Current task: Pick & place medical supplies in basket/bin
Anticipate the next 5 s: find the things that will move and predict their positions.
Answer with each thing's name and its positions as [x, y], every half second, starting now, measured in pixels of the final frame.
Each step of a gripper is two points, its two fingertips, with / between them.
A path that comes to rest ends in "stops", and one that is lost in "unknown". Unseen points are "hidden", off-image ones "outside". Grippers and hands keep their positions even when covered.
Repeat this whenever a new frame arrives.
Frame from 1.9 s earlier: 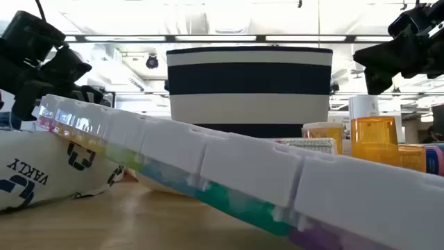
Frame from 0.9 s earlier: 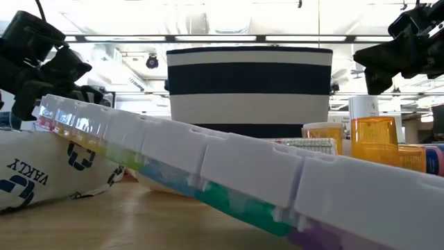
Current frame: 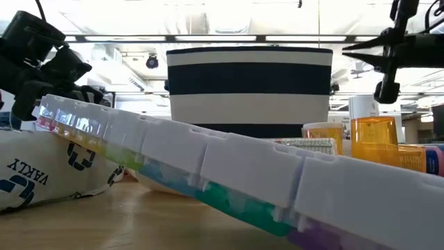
beige bandage roll: hidden hidden hidden hidden hidden hidden [300, 69] [272, 54] hidden hidden hidden
robot's left gripper: [111, 128]/[111, 128] [111, 128]/[111, 128] [111, 128]/[111, 128] [111, 128]/[111, 128] [111, 128]/[111, 128] [111, 128]/[111, 128] [111, 128]/[111, 128] [111, 128]/[111, 128] [118, 118]/[118, 118] [126, 101]/[126, 101] [129, 89]/[129, 89]
robot's right gripper: [340, 52]/[340, 54] [342, 20]/[341, 21] [321, 48]/[321, 50] [346, 108]/[343, 119] [338, 145]/[315, 142] [329, 173]/[310, 167] [294, 67]/[293, 69] [258, 61]/[263, 65] [243, 54]/[249, 66] [268, 69]/[273, 71] [257, 48]/[262, 55]

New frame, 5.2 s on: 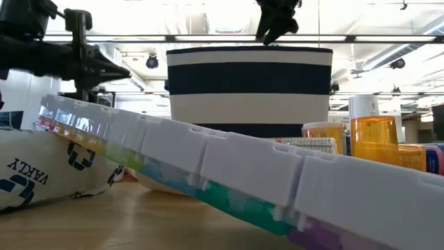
robot's left gripper: [133, 77]/[133, 77] [144, 31]/[144, 27] [171, 18]/[172, 14] [189, 45]/[186, 43] [196, 104]/[184, 110] [198, 144]/[191, 154] [194, 157]/[189, 166] [183, 104]/[180, 105] outside [199, 23]/[209, 25] [138, 18]/[117, 6]
robot's right gripper: [258, 38]/[265, 45] [276, 35]/[282, 40] [279, 37]/[285, 42] [289, 40]/[292, 44] [295, 31]/[297, 36] [305, 15]/[307, 22] [306, 14]/[308, 21] [307, 15]/[307, 21] [305, 6]/[309, 15] outside/[309, 7] [301, 9]/[302, 20]

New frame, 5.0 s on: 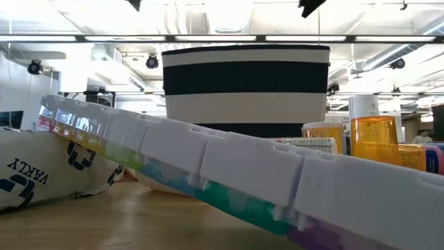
red packet: [128, 174] [128, 174] [128, 174] [146, 126] [193, 6] [220, 49] hidden hidden hidden hidden hidden
robot's left gripper: [138, 18]/[117, 6] [121, 115]/[93, 123] [128, 151]/[103, 159] [111, 154]/[100, 156] [195, 7]/[196, 6] [207, 51]/[213, 54] outside [125, 70]/[108, 60] [112, 125]/[95, 125] [120, 136]/[108, 138] [114, 103]/[105, 101]
robot's right gripper: [301, 9]/[302, 20] [305, 28]/[304, 36] [304, 26]/[305, 36] [304, 26]/[305, 36] [301, 25]/[301, 34] [302, 24]/[302, 33] [302, 23]/[301, 32] [296, 20]/[295, 29] stops

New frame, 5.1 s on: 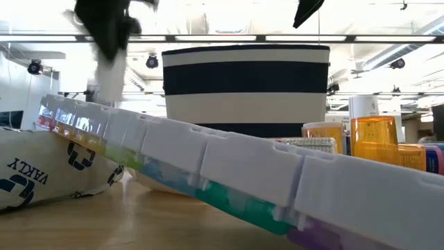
robot's left gripper: [124, 68]/[117, 64] [184, 1]/[195, 0] outside outside outside stops
robot's right gripper: [294, 21]/[293, 28] [285, 14]/[285, 22] [289, 16]/[291, 22] [271, 19]/[274, 22] [270, 19]/[273, 25] [270, 19]/[273, 26] [270, 19]/[273, 25] [269, 18]/[273, 25] [268, 18]/[272, 25] [270, 20]/[274, 26] [303, 19]/[307, 38]

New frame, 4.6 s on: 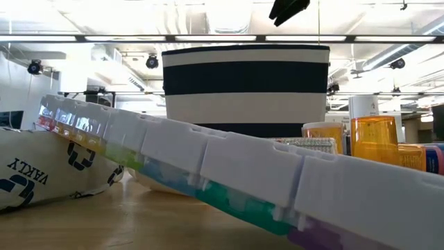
pink and blue bottle: [425, 160] [425, 160] [425, 160] [425, 160] [425, 160] [406, 148] [353, 101] [277, 30] hidden hidden hidden
robot's left gripper: outside outside outside outside outside outside outside outside outside [121, 31]/[112, 23] [121, 95]/[106, 85]
robot's right gripper: [270, 19]/[274, 27] [319, 23]/[324, 42] [403, 78]/[390, 94] [419, 127]/[407, 133] [421, 165]/[407, 161] [404, 174]/[395, 169] [313, 53]/[317, 61] [269, 35]/[275, 43] [251, 39]/[262, 49] [268, 27]/[275, 38] [271, 23]/[276, 36]

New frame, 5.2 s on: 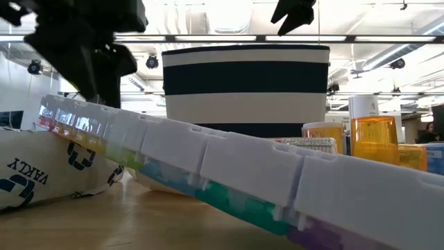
white medicine bottle: hidden hidden [109, 140] [116, 75] [137, 39] [177, 44] [216, 50] hidden hidden hidden hidden
robot's left gripper: [117, 110]/[98, 103] [117, 147]/[95, 147] [109, 161]/[92, 164] [108, 96]/[97, 96] [154, 11]/[154, 10] [209, 6]/[213, 6] [213, 48]/[220, 48] outside outside [108, 23]/[106, 1] [104, 27]/[102, 7]
robot's right gripper: [272, 24]/[277, 36] [273, 25]/[278, 37] [275, 27]/[279, 37] [270, 22]/[272, 31] [262, 16]/[264, 24] [262, 16]/[265, 24] [275, 18]/[279, 29] [300, 1]/[297, 22] [359, 28]/[339, 55] [329, 100]/[320, 108] [322, 130]/[309, 130]

